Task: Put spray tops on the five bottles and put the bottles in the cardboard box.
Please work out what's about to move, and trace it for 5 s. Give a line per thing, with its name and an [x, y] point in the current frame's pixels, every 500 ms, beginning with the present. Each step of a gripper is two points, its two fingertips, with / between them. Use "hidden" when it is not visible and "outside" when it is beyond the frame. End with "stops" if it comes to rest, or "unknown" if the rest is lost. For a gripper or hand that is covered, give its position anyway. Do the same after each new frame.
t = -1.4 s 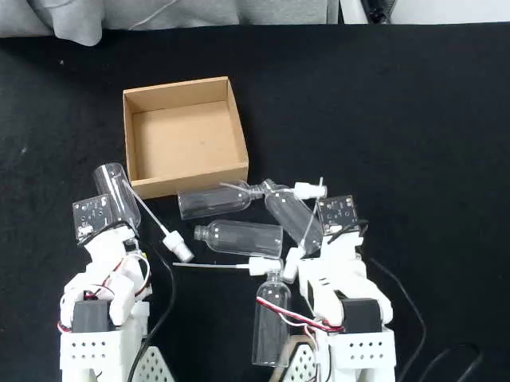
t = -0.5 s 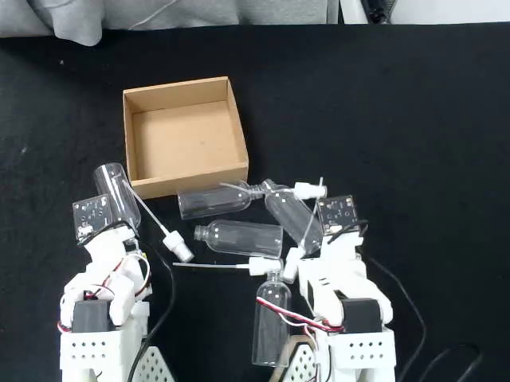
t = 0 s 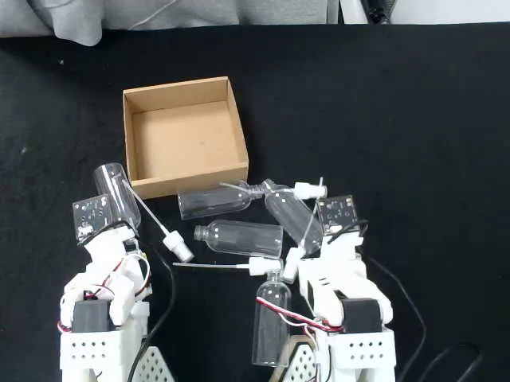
right gripper: [338, 245]/[330, 247] [338, 245]/[330, 247] [338, 245]/[330, 247] [338, 245]/[330, 247] [338, 245]/[330, 247] [340, 245]/[332, 247] [367, 246]/[359, 246] [394, 234]/[387, 234] [414, 211]/[408, 211] [435, 190]/[431, 190] [396, 184]/[390, 186]

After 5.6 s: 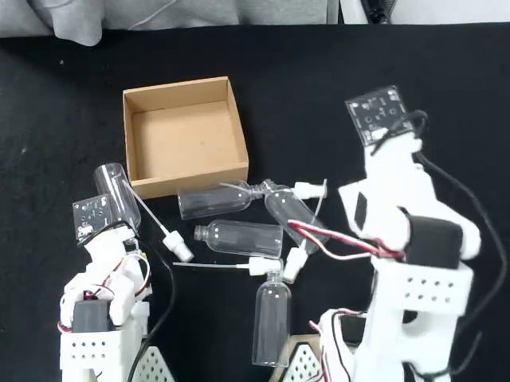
right gripper: [370, 181]/[362, 185] [351, 179]/[341, 184] [331, 181]/[315, 189] [318, 185]/[292, 199] [311, 188]/[281, 205] [308, 191]/[276, 209] [308, 195]/[273, 214] [308, 197]/[274, 216] [310, 198]/[278, 216] [313, 199]/[281, 217] [313, 200]/[284, 217]

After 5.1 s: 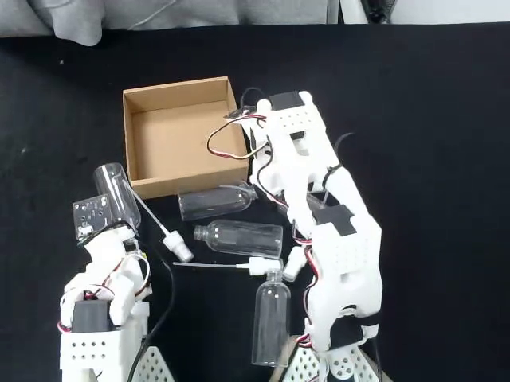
clear plastic bottle: [301, 209] [296, 211] [291, 214] [288, 217] [291, 219] [290, 217] [293, 213] [298, 210] stops
clear plastic bottle: [218, 201] [216, 202] [213, 203] [206, 206] stops
right gripper: [312, 200]/[284, 217] [307, 201]/[280, 218] [303, 202]/[276, 218] [301, 204]/[274, 219] [303, 207]/[277, 222] [303, 206]/[277, 221] [306, 203]/[280, 218] [311, 200]/[284, 217] stops

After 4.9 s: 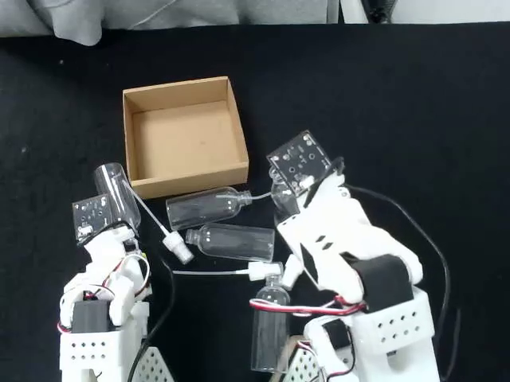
left gripper: [137, 248]/[127, 251] [137, 248]/[127, 251] [145, 248]/[137, 251] [147, 248]/[139, 250] [148, 246]/[140, 249] [148, 243]/[141, 244] [130, 216]/[124, 216] [123, 201]/[116, 201] [131, 211]/[124, 211] [140, 221]/[132, 221] [147, 231]/[140, 229]

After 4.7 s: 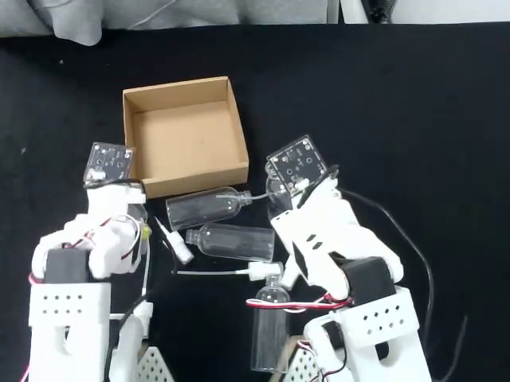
clear plastic bottle: [288, 202] [293, 200] [297, 198] [302, 196] [312, 191] [323, 187] [329, 184] stops
white spray top with tube: [165, 230] [165, 230] [165, 230] [165, 230] [165, 230] [165, 230] [165, 230] [165, 230] [165, 230] [165, 230] [154, 240]
left gripper: [143, 225]/[135, 225] [150, 234]/[143, 232] [156, 243]/[150, 239] [163, 252]/[157, 246] [167, 263]/[163, 250] [171, 274]/[169, 253] [175, 278]/[174, 252] [178, 274]/[179, 244] [181, 271]/[182, 239] [185, 267]/[183, 236] [187, 262]/[184, 238]
right gripper: [302, 194]/[271, 211] [307, 193]/[276, 208] [313, 192]/[280, 205] [318, 190]/[285, 202] [329, 187]/[296, 197] [340, 184]/[306, 192] [347, 182]/[312, 189] stops

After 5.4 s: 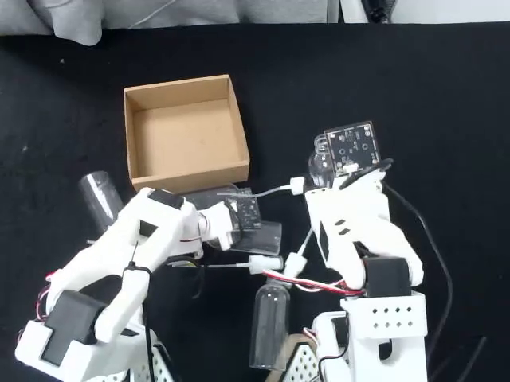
clear plastic bottle: [108, 209] [120, 203] stops
left gripper: [189, 258]/[184, 240] [192, 256]/[187, 241] [190, 251]/[182, 240] [147, 231]/[137, 224] [92, 224]/[80, 221] [88, 241]/[76, 238] [84, 258]/[73, 255] [84, 258]/[71, 255] [88, 259]/[73, 255] [86, 258]/[72, 255] [84, 262]/[67, 256]

